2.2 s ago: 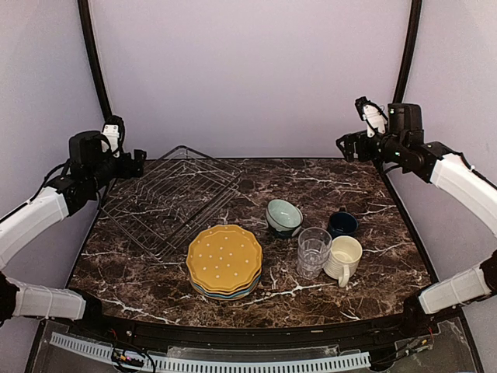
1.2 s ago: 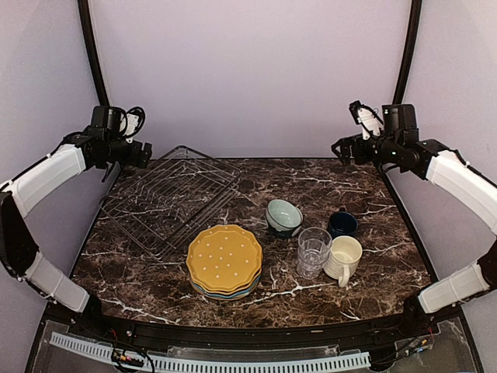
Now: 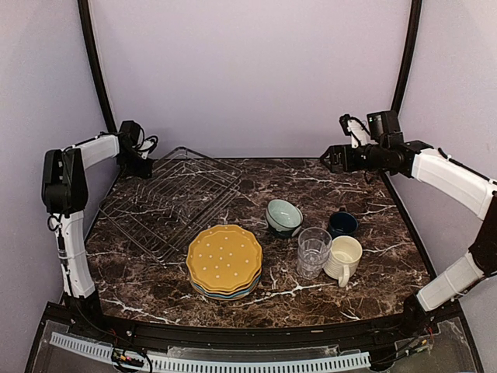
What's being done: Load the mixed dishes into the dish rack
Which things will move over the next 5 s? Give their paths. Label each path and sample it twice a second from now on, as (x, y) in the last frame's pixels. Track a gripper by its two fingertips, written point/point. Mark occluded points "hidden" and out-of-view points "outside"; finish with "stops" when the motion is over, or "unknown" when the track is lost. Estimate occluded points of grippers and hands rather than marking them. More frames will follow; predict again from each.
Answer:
wire dish rack: (171, 202) (168, 209) (166, 216) stops
plate stack with yellow dotted top: (224, 262) (230, 263) (235, 265) stops
clear drinking glass: (314, 249) (314, 249) (314, 249) (314, 249) (314, 249) (296, 217) (258, 172) (227, 154) (227, 153) (224, 152) (201, 148)
robot's left gripper: (146, 176)/(152, 178) (134, 193)/(136, 193) (120, 192)/(138, 194) (112, 166)/(139, 166) (122, 163)/(150, 164) (135, 156)/(161, 157) (190, 158)/(199, 154) (220, 158)/(215, 147) (226, 155)/(215, 142) (226, 155)/(217, 144) (186, 149)/(186, 137)
robot's right gripper: (320, 160)/(345, 157) (318, 165)/(342, 163) (310, 189)/(334, 184) (321, 229)/(334, 222) (323, 240)/(326, 238) (321, 208)/(322, 207) (257, 162)/(258, 162) (237, 152)/(238, 152) (239, 150)/(240, 151) (240, 151)/(240, 152) (258, 141)/(272, 145)

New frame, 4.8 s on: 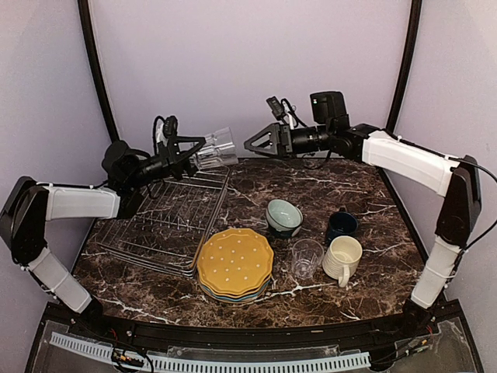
clear drinking glass: (215, 150) (172, 142) (166, 158) (161, 174) (159, 180) stops
clear drinking glass: (307, 259) (307, 259) (307, 259) (307, 259) (307, 259) (307, 259) (307, 259) (306, 257) (291, 238) (250, 183) (228, 160)
robot's left gripper: (210, 152)/(203, 141) (155, 141)/(172, 136) (153, 179)/(171, 183) (150, 176)/(167, 178) (151, 173)/(169, 174) (148, 168)/(170, 169) (135, 153)/(161, 152) (130, 154)/(156, 152) (145, 160)/(167, 155) (180, 164)/(187, 152) (217, 152)/(207, 140)
robot's right gripper: (247, 146)/(257, 151) (266, 150)/(284, 153) (275, 169)/(296, 170) (285, 185)/(308, 184) (300, 197)/(324, 194) (303, 218)/(326, 211) (310, 247)/(326, 237) (311, 252)/(317, 248) (304, 224)/(305, 224) (265, 165)/(266, 165) (244, 151)/(244, 151)

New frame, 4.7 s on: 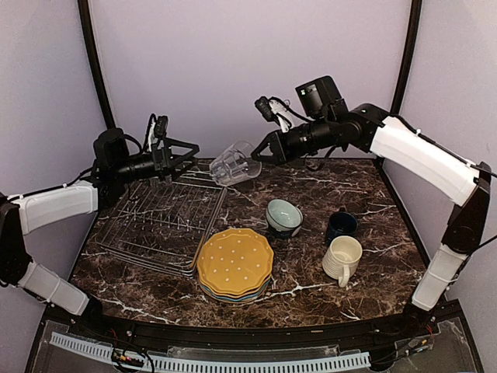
clear drinking glass: (235, 164) (224, 157) (227, 155) (231, 155) (217, 144) (200, 157) (184, 181) (180, 184) (181, 181) stops
robot's left gripper: (196, 160)/(197, 148) (224, 155)/(212, 142) (230, 161)/(219, 148) (230, 161)/(220, 148) (214, 155)/(209, 143) (181, 156)/(199, 153) (174, 179)/(192, 183) (169, 177)/(187, 182) (171, 175)/(188, 179) (168, 167)/(190, 173) (160, 148)/(186, 151)
robot's right gripper: (253, 156)/(253, 156) (243, 152)/(244, 152) (247, 151)/(247, 152) (248, 152)/(248, 152) (255, 147)/(265, 149) (265, 156)/(278, 156) (273, 176)/(289, 175) (282, 189)/(300, 186) (299, 198)/(321, 193) (323, 223)/(345, 216) (349, 243)/(368, 238)

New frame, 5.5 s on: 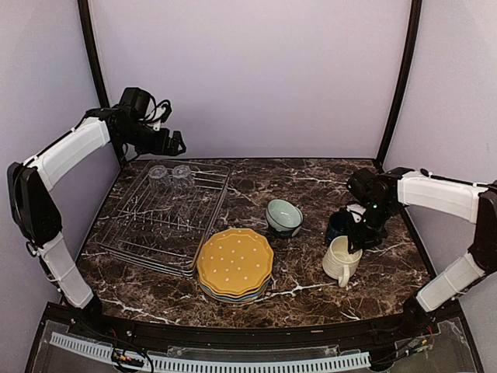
cream ribbed mug: (342, 260) (334, 251) (291, 197) (250, 153) (239, 144) (236, 142) (237, 142) (238, 144) (215, 145) (191, 148) (200, 192)
robot's left gripper: (159, 149)/(185, 150) (162, 152)/(186, 151) (182, 165)/(195, 156) (217, 173)/(216, 162) (237, 177)/(232, 165) (243, 170)/(239, 159) (246, 167)/(244, 163) (246, 167)/(245, 164) (219, 165)/(219, 161) (190, 170)/(194, 169) (189, 198)/(193, 198)
robot's right gripper: (351, 251)/(361, 249) (353, 250)/(355, 250) (310, 185)/(312, 185) (257, 151)/(258, 151) (249, 137)/(250, 137) (248, 142)/(248, 142) (248, 142)/(249, 142) (249, 144)/(252, 144) (250, 142)/(258, 143) (259, 147)/(267, 147) (266, 157)/(275, 158)

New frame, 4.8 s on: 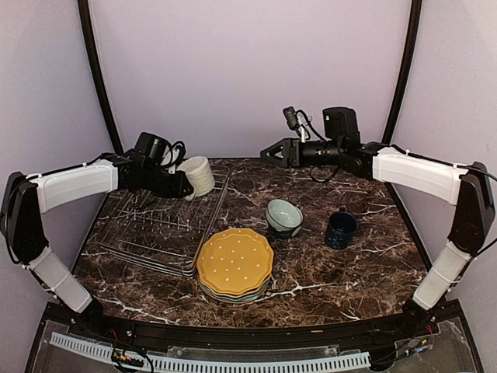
cream ribbed mug: (195, 177) (202, 194) (204, 190) stops
dark blue mug: (341, 229) (341, 229) (341, 229) (341, 229) (341, 229) (341, 229) (327, 218) (310, 205) (292, 193) (262, 197) (255, 190)
robot's left gripper: (188, 190)/(193, 190) (190, 194)/(195, 195) (194, 199)/(198, 200) (197, 201)/(202, 203) (189, 201)/(212, 208) (177, 183)/(203, 188) (174, 181)/(201, 185) (179, 182)/(205, 185) (223, 170)/(234, 176) (250, 162)/(253, 168) (260, 165)/(260, 168)
robot's right gripper: (262, 155)/(270, 155) (268, 161)/(277, 161) (270, 161)/(278, 162) (288, 177)/(301, 177) (334, 205)/(350, 204) (353, 226)/(365, 225) (351, 229)/(354, 228) (343, 224)/(345, 224) (298, 186)/(299, 185) (265, 194)/(265, 193) (257, 189)/(257, 188)

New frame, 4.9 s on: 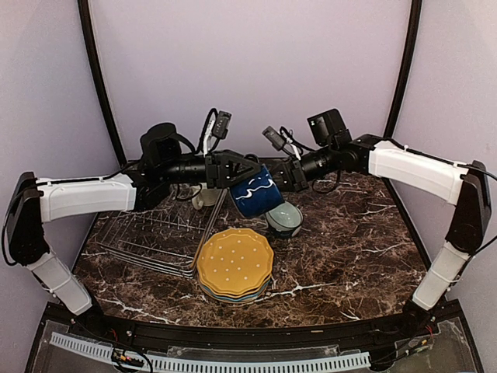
dark blue mug: (256, 190) (255, 191) (236, 189) (215, 187) (217, 195) (223, 196) (233, 193) (238, 186) (240, 175) stops
robot's left gripper: (259, 165)/(260, 168) (261, 164)/(261, 164) (245, 162)/(246, 162) (213, 162)/(214, 161) (217, 172)/(219, 170) (223, 173)/(224, 172) (229, 172)/(231, 168) (219, 173)/(224, 169) (234, 183)/(238, 181) (237, 181)/(239, 178) (237, 179)/(239, 176)
robot's right gripper: (258, 188)/(258, 187) (257, 189)/(257, 189) (254, 188)/(256, 185) (254, 185)/(259, 180) (245, 185)/(247, 177) (234, 204)/(234, 199) (233, 203)/(233, 203) (248, 183)/(248, 183) stops

